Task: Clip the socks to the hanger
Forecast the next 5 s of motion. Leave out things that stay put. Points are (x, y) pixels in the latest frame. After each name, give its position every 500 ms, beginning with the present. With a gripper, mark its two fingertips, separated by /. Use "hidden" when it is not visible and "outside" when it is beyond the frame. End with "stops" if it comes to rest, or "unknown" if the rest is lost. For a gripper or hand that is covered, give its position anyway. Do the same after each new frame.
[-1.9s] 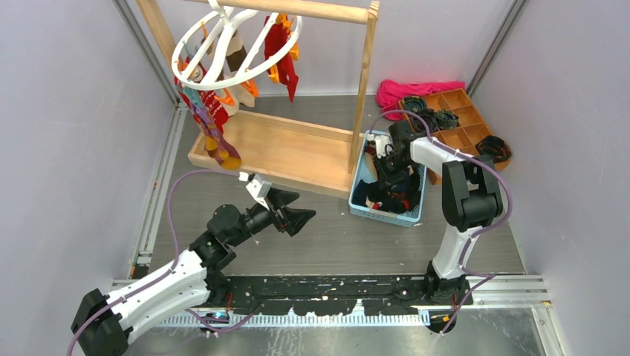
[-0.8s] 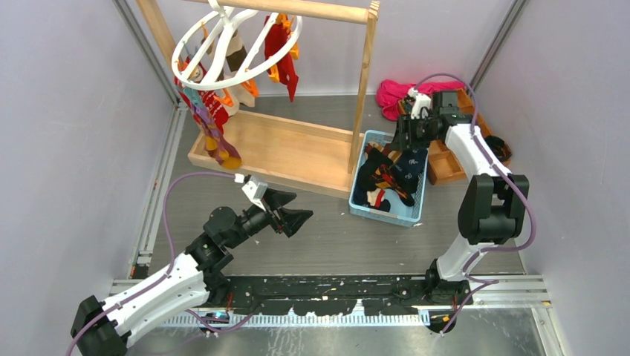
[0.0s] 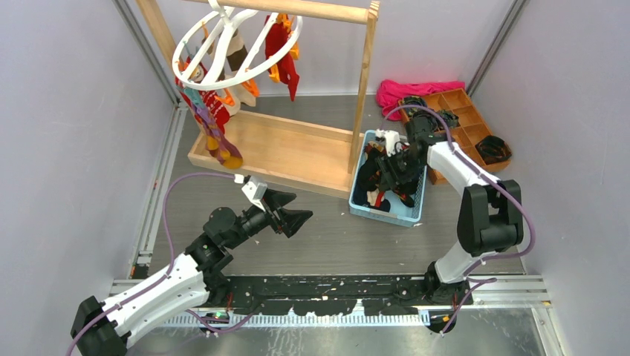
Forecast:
navy sock with red and cream cuff: (371, 185) (371, 181) (371, 181) (371, 181) (369, 183) (370, 183) (372, 179) (374, 168) (380, 158) (388, 167) (398, 170)
black, red and orange argyle sock: (393, 181) (396, 150) (392, 149) (396, 172) (388, 182) (396, 190) (396, 191) (392, 187) (388, 185) (386, 190) (382, 182)
robot's left gripper: (296, 195)/(311, 210) (295, 195)/(311, 210) (295, 195)/(310, 211) (296, 196)/(312, 211) (297, 197)/(313, 212) (296, 196)/(312, 211) (293, 196)/(309, 212) (293, 198)/(308, 213) (293, 198)/(309, 213) (294, 198)/(310, 213) (313, 184)/(324, 199)
robot's right gripper: (381, 190)/(392, 184) (407, 144)/(407, 144) (397, 146)/(398, 146) (410, 180)/(417, 178) (380, 180)/(387, 175) (366, 199)/(374, 196) (370, 200)/(371, 199) (382, 161)/(382, 161) (397, 150)/(397, 150) (414, 175)/(415, 174) (411, 162)/(411, 160)

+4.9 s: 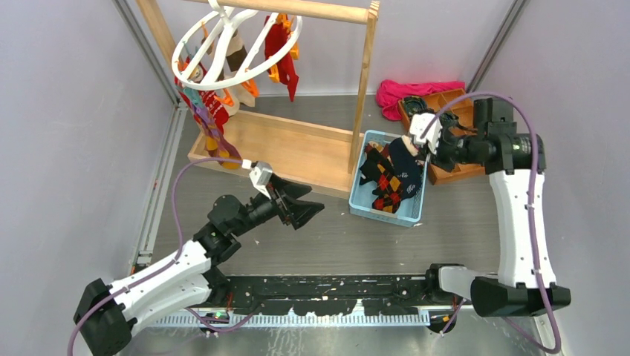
navy sock with red and cream cuff: (405, 162) (355, 228) (351, 221) (347, 231) (347, 233) (348, 230) (343, 230) (331, 219) (324, 210) stops
robot's left gripper: (311, 188)/(323, 203) (315, 186)/(320, 187) (324, 202)/(331, 194) (342, 214)/(349, 206) (347, 211)/(352, 203) (341, 217)/(347, 210) (349, 220)/(350, 219) (335, 216)/(336, 217) (319, 215)/(319, 217) (326, 214)/(327, 216) (321, 210)/(322, 212)
robot's right gripper: (416, 157)/(416, 155) (378, 203)/(378, 202) (363, 216)/(363, 215) (361, 219)/(360, 219) (361, 223)/(360, 222) (363, 217)/(363, 217) (360, 218)/(360, 217) (360, 228)/(355, 203) (343, 209)/(341, 193) (338, 208)/(336, 196) (338, 202)/(338, 202)

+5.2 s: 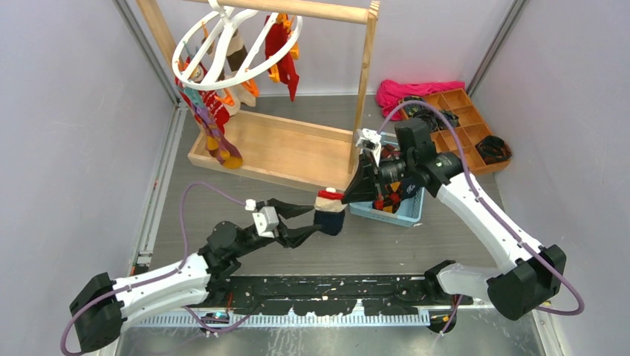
navy sock with red and cream cuff: (330, 211) (340, 208) (336, 226) (334, 223) (332, 221) (332, 220) (332, 220) (336, 197) stops
robot's left gripper: (314, 207)/(321, 224) (301, 209)/(311, 233) (306, 208)/(315, 229) (323, 217)/(324, 220) (319, 213)/(319, 214) (320, 212)/(320, 213) (318, 209)/(319, 213) (256, 178)/(280, 194) (217, 150)/(247, 146) (223, 124)/(254, 117) (212, 110)/(240, 102)
robot's right gripper: (341, 199)/(341, 199) (348, 203)/(348, 202) (338, 209)/(338, 208) (337, 212)/(337, 211) (335, 219)/(330, 208) (332, 209)/(330, 204) (329, 206)/(329, 206) (334, 185)/(334, 185) (330, 177)/(330, 177) stops

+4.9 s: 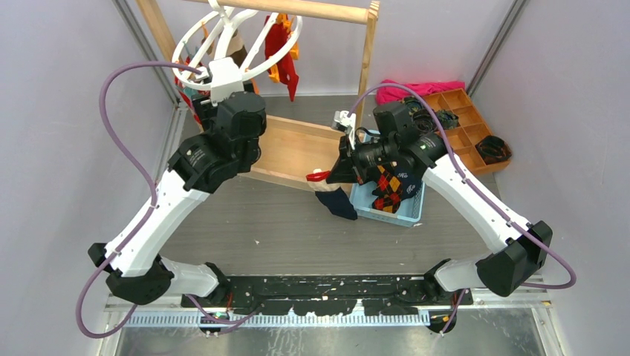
navy sock with red and cream cuff: (333, 196) (333, 196) (333, 196) (333, 196) (333, 196) (333, 196) (333, 196) (303, 180) (288, 159) (278, 151) (267, 138)
robot's left gripper: (212, 110)/(240, 102) (210, 101)/(235, 91) (209, 101)/(232, 92) (210, 98)/(230, 90) (212, 96)/(230, 89) (212, 93)/(228, 87) (215, 91)/(224, 87) (219, 92)/(228, 89) (224, 94)/(233, 90) stops
robot's right gripper: (327, 180)/(327, 180) (327, 180)/(327, 180) (327, 180)/(327, 180) (327, 180)/(327, 180) (327, 180)/(327, 180) (327, 181)/(327, 181) (328, 181)/(328, 181) (296, 158)/(296, 158) (283, 137)/(283, 137) (271, 130)/(271, 130) (260, 114)/(260, 114)

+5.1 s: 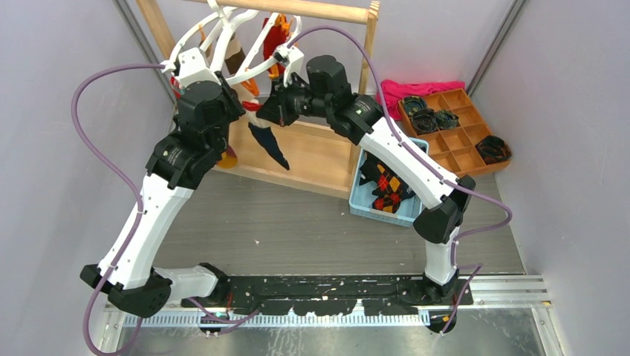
navy sock with red and cream cuff: (264, 134) (260, 135) (256, 138) (254, 141) (253, 137) (253, 137) (248, 135) (241, 134) (239, 135) (232, 130) (230, 132)
robot's left gripper: (225, 95)/(233, 91) (225, 95)/(233, 91) (224, 94)/(232, 91) (223, 94)/(231, 91) (225, 95)/(233, 92) (223, 99)/(237, 93) (212, 111)/(236, 100) (228, 159)/(253, 172) (262, 194)/(279, 209) (249, 187)/(272, 200) (244, 199)/(268, 213)
robot's right gripper: (257, 114)/(257, 114) (250, 114)/(250, 113) (247, 115)/(247, 115) (246, 118)/(247, 118) (244, 112)/(244, 111) (243, 112)/(244, 111) (240, 116)/(248, 108) (271, 159)/(278, 134) (347, 179)/(350, 147) (377, 166)/(393, 146) (392, 154)/(409, 148)

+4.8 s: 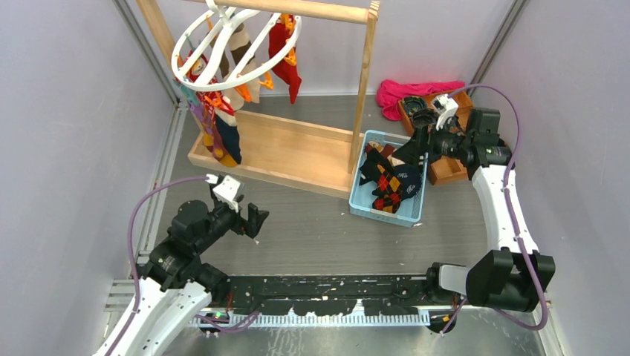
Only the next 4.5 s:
navy Santa sock with white lettering: (407, 172) (407, 172) (405, 172) (404, 173) (404, 173) (402, 174) (401, 173) (399, 169) (387, 174) (368, 187)
robot's left gripper: (244, 196)/(268, 211) (244, 198)/(268, 212) (243, 198)/(266, 211) (243, 198)/(267, 212) (243, 197)/(266, 211) (242, 197)/(266, 211) (242, 197)/(265, 211) (243, 198)/(266, 212) (268, 191)/(284, 204) (315, 202)/(325, 222)
robot's right gripper: (393, 154)/(411, 146) (394, 159)/(412, 154) (406, 163)/(415, 164) (408, 159)/(418, 161) (405, 161)/(414, 162) (404, 158)/(408, 159) (406, 156)/(406, 156) (405, 148)/(406, 148) (396, 153)/(396, 153) (373, 168)/(373, 168)

